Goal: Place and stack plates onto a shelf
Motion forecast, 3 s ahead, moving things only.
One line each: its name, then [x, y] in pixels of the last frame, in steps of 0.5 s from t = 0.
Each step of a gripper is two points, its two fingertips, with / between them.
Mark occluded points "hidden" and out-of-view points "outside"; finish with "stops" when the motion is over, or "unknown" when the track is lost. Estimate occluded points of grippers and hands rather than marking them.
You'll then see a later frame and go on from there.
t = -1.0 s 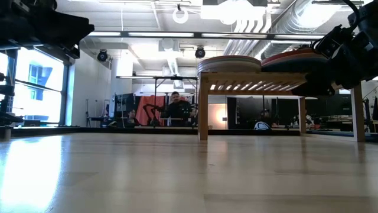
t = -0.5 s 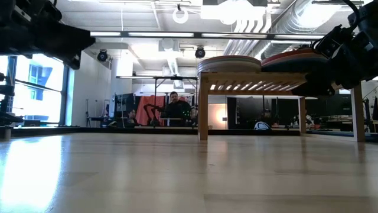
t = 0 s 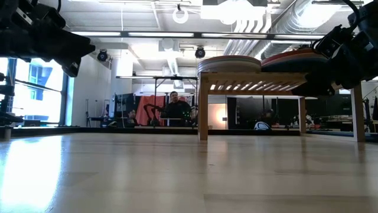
robot's right gripper: [305, 81]/[293, 93] [305, 55]/[292, 71] [309, 37]/[294, 56] stops

